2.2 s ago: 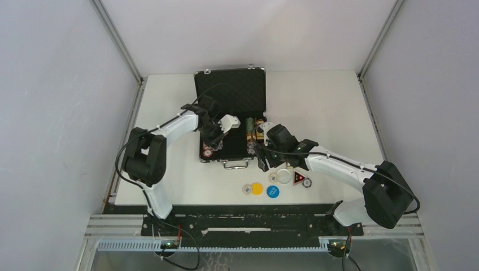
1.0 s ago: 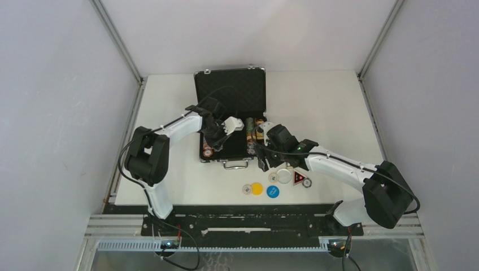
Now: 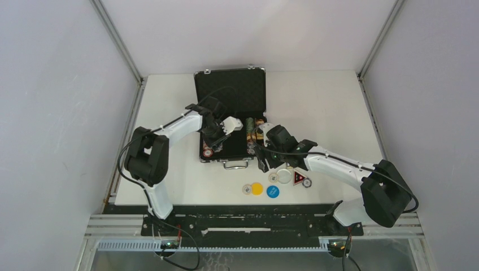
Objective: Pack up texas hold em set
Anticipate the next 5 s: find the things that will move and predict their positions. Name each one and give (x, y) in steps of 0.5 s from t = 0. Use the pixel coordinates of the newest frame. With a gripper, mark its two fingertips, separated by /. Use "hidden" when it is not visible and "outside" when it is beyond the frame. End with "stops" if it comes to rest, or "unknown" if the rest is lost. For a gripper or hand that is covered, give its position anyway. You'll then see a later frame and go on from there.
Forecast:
robot's left gripper: (216, 147)/(216, 149) (213, 139)/(214, 141) (214, 129)/(215, 131) (206, 110)/(209, 112) (184, 122)/(187, 122) stops
robot's right gripper: (259, 167)/(272, 160) (259, 167)/(272, 160) (258, 168)/(270, 160) (234, 149)/(242, 144) (223, 151)/(230, 147) (223, 154)/(229, 150) (222, 154)/(226, 152) (223, 152)/(223, 152) (222, 151)/(222, 151) (222, 148)/(222, 148) (222, 147)/(222, 147)

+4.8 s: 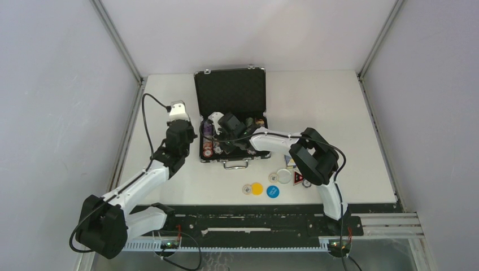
robot's left gripper: (185, 123)/(188, 123) (185, 124)/(188, 123) (186, 124)/(189, 123) (187, 124)/(190, 124) (186, 124)/(189, 123) (186, 124)/(189, 123) (186, 124)/(189, 123) (186, 124)/(189, 123) (186, 124)/(189, 123) (186, 124)/(189, 124) (198, 124)/(203, 124)
robot's right gripper: (222, 148)/(222, 148) (222, 146)/(222, 146) (219, 150)/(224, 145) (223, 142)/(228, 138) (222, 145)/(222, 145) (219, 152)/(219, 152) (217, 149)/(217, 149) (219, 152)/(219, 152) (219, 151)/(219, 151) (221, 151)/(221, 151) (238, 150)/(249, 142)

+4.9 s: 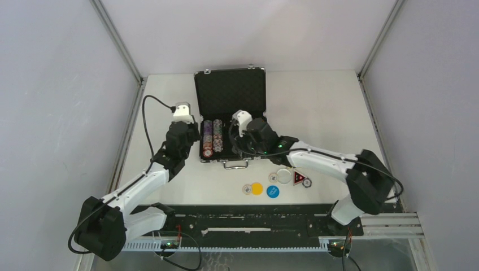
robot's left gripper: (194, 124)/(197, 123) (203, 121)/(221, 123) (213, 123)/(230, 126) (217, 124)/(233, 127) stops
robot's right gripper: (234, 150)/(241, 143) (268, 162)/(281, 157) (295, 161)/(307, 164) (297, 169)/(314, 175) (298, 176)/(315, 184) (297, 176)/(315, 185) (294, 176)/(312, 185) (291, 174)/(308, 182) (291, 178)/(308, 184) stops

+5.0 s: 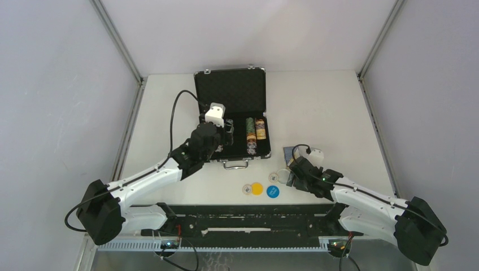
robot's left gripper: (217, 124)/(233, 127) (217, 125)/(233, 128) (217, 125)/(233, 128) (217, 125)/(233, 128) (217, 125)/(233, 128) (217, 125)/(233, 128) (217, 125)/(233, 128) (221, 130)/(236, 133) (243, 136)/(256, 137) (254, 151)/(265, 150) (258, 156)/(266, 155)
robot's right gripper: (289, 181)/(305, 185) (289, 182)/(304, 185) (287, 182)/(303, 185) (289, 184)/(306, 188) (292, 185)/(306, 188) (294, 185)/(304, 187) (292, 185)/(302, 187) (286, 176)/(295, 177) (277, 169)/(286, 168) (266, 163)/(275, 160) (262, 162)/(271, 158)

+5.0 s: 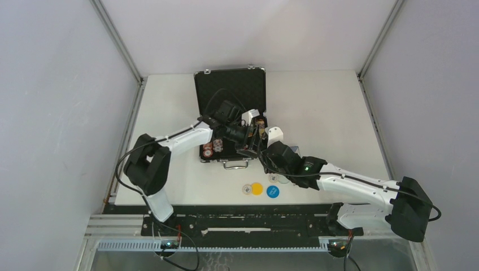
robot's left gripper: (258, 157)/(266, 156) (262, 159)/(268, 159) (265, 160)/(267, 160) (267, 161)/(267, 161) (254, 141)/(254, 141) (242, 125)/(242, 125) (241, 125)/(241, 125) (235, 120)/(235, 120) stops
robot's right gripper: (262, 162)/(271, 158) (260, 163)/(269, 158) (259, 162)/(268, 157) (259, 162)/(268, 158) (264, 156)/(273, 152) (262, 143)/(262, 143) (252, 147)/(252, 147) (250, 151)/(250, 151) stops

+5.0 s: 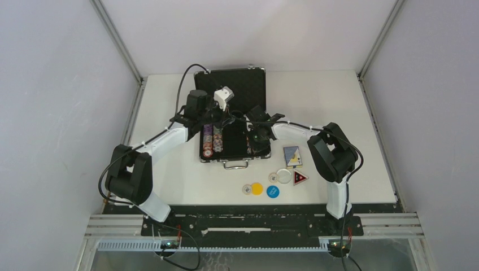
robot's left gripper: (233, 119)/(233, 119) (233, 119)/(233, 119) (233, 119)/(233, 119) (233, 119)/(233, 119) (239, 123)/(239, 123) (252, 145)/(252, 145) (255, 149)/(255, 149) stops
robot's right gripper: (252, 154)/(252, 154) (251, 153)/(251, 153) (251, 152)/(251, 152) (249, 147)/(249, 147) (257, 139)/(257, 139) (280, 132)/(280, 132) (281, 136)/(281, 136) stops

